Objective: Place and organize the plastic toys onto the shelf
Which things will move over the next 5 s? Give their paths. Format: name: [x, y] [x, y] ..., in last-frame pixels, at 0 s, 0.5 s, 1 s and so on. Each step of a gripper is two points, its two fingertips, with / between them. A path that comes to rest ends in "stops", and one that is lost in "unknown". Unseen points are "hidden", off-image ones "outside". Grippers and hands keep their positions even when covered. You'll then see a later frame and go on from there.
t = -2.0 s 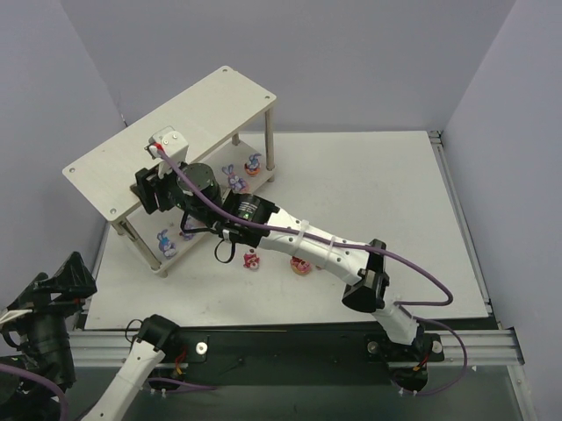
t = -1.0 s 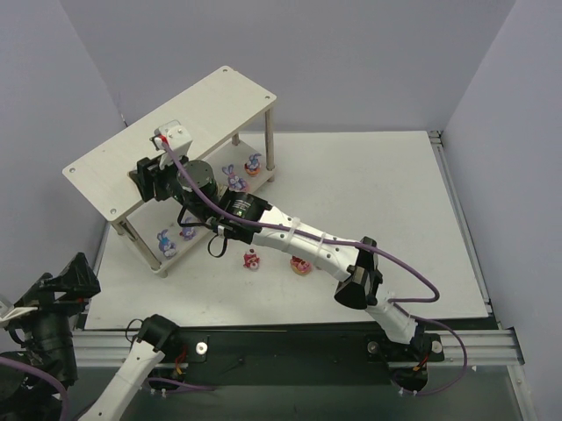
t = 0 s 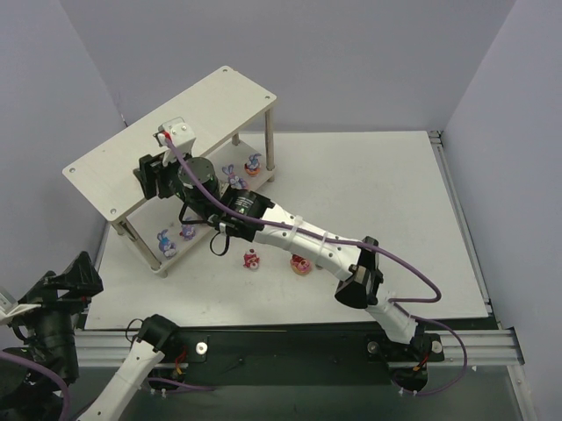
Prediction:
robot's left gripper: [50, 271]/[84, 250] [51, 270]/[84, 250] [56, 267]/[90, 249] [75, 255]/[110, 242] [157, 237]/[189, 239] [208, 248]/[230, 246] [233, 257]/[257, 256] [237, 252]/[263, 254] [237, 253]/[261, 255] [246, 253]/[259, 254] [249, 244]/[262, 245]
robot's right gripper: [134, 170]/[153, 161] [135, 173]/[159, 161] [130, 188]/[156, 171] [170, 203]/[198, 184] [270, 247]/[295, 238] [298, 261]/[322, 256] [299, 265]/[324, 262] [309, 267]/[333, 265] [312, 265]/[336, 264] stops

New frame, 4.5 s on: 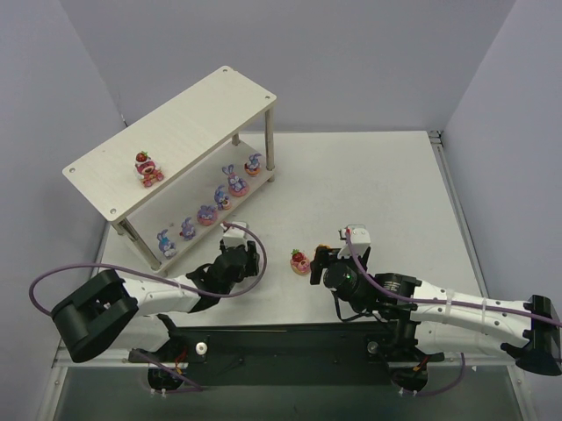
small pink and white bear: hidden hidden [256, 205] [226, 167] hidden hidden [175, 145] stops
robot's left gripper: [245, 253]/[259, 254] [248, 246]/[261, 248] [245, 199]/[260, 201] [213, 155]/[230, 155] [173, 145]/[191, 142] [167, 142]/[185, 139] [163, 141]/[180, 138] [169, 141]/[185, 139] [167, 141]/[187, 138] [162, 133]/[188, 129] [156, 129]/[183, 126]

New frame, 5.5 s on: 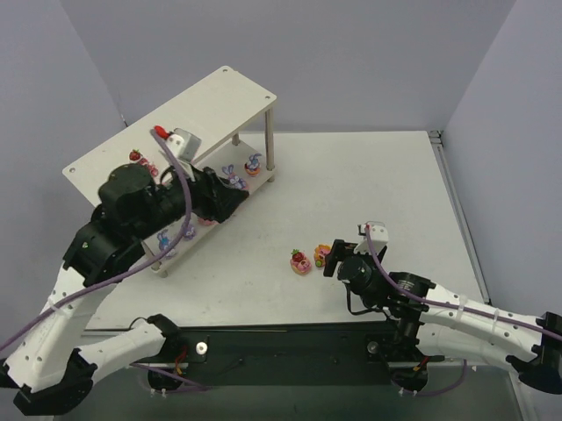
pink strawberry cake toy: [300, 262] [300, 262] [300, 262] [300, 264] [301, 261] [305, 233] [274, 186] [244, 140] [222, 115] [211, 119] [212, 120]
robot's left gripper: [229, 182]/[249, 192] [270, 248]/[290, 256] [289, 256]/[310, 262] [290, 255]/[309, 260] [299, 250]/[307, 252] [300, 221]/[310, 224] [243, 127]/[257, 127] [213, 111]/[227, 111] [210, 102]/[223, 102] [200, 107]/[212, 107] [203, 109]/[214, 108]
robot's right gripper: [326, 258]/[350, 260] [342, 261]/[365, 266] [346, 265]/[369, 270] stops

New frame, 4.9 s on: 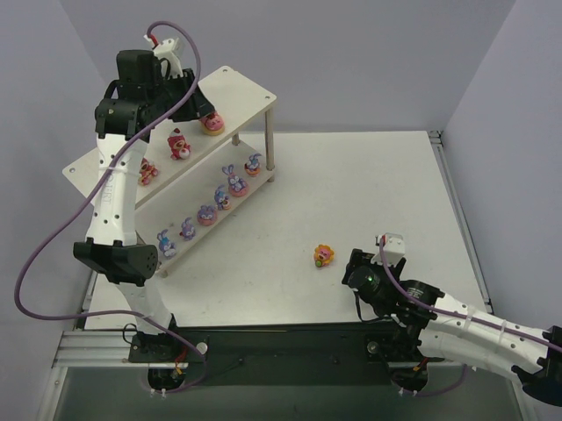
robot's left gripper: [202, 109]/[213, 108] [205, 110]/[215, 109] [198, 110]/[221, 108] [185, 98]/[212, 99] [249, 145]/[270, 160] [315, 231]/[329, 251] [321, 257]/[332, 277] [330, 240]/[340, 263] [323, 227]/[334, 247] [324, 235]/[331, 254] [324, 244]/[328, 258]
robot's right gripper: [348, 268]/[372, 272] [347, 268]/[371, 272] [347, 268]/[371, 272] [345, 266]/[370, 271] [345, 264]/[371, 269] [354, 263]/[379, 269] [363, 266]/[386, 272] stops

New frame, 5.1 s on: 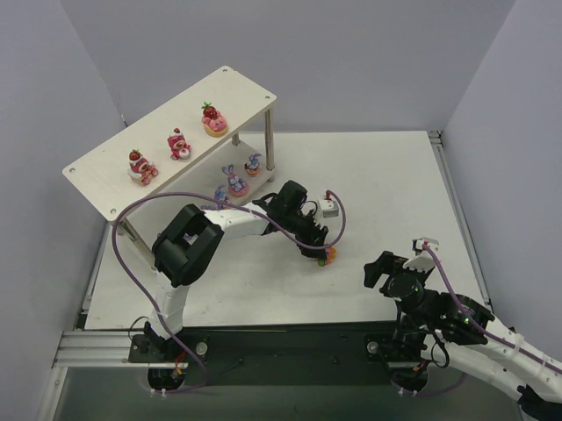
pink bear with orange petals: [326, 255] [327, 255] [375, 263] [479, 282] [489, 283] [489, 283] [489, 283] [489, 283] [489, 283] hidden hidden
robot's left gripper: [324, 245]/[328, 258] [325, 244]/[329, 257] [328, 248]/[328, 248] [328, 242]/[329, 243] [311, 228]/[321, 235] [301, 224]/[315, 233] [298, 231]/[312, 239] [292, 233]/[305, 242] [293, 236]/[306, 245] [293, 236]/[306, 245] [288, 234]/[301, 241]
robot's right gripper: [364, 268]/[388, 273] [365, 268]/[389, 273] [366, 268]/[390, 273] [367, 266]/[392, 272] [396, 252]/[419, 271] [438, 260]/[456, 286] [451, 260]/[468, 283] [460, 250]/[478, 272] [470, 247]/[491, 267] [471, 262]/[491, 281] [482, 269]/[499, 291]

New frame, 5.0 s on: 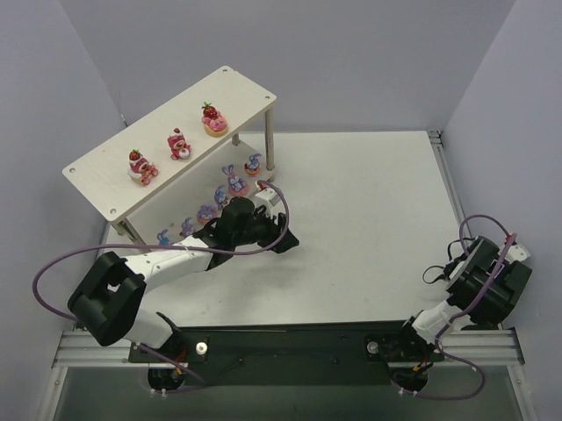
pink bear with orange petals: hidden hidden hidden hidden hidden [308, 261] [306, 258] [306, 259] [306, 259] [304, 255] [302, 251]
robot's left gripper: [287, 234]/[300, 241] [287, 234]/[300, 241] [286, 233]/[298, 239] [274, 229]/[288, 234] [251, 237]/[267, 242] [251, 240]/[268, 244] [258, 246]/[276, 248] [250, 240]/[269, 242] [242, 237]/[263, 238] [239, 238]/[260, 240] [239, 243]/[260, 246]
robot's right gripper: [483, 270]/[498, 292] [486, 274]/[495, 287] [482, 238]/[493, 250] [370, 196]/[385, 200] [299, 245]/[312, 243] [297, 242]/[323, 243] [318, 254]/[336, 271] [303, 250]/[311, 273] [302, 250]/[308, 268] [306, 255]/[309, 263] [283, 242]/[289, 245]

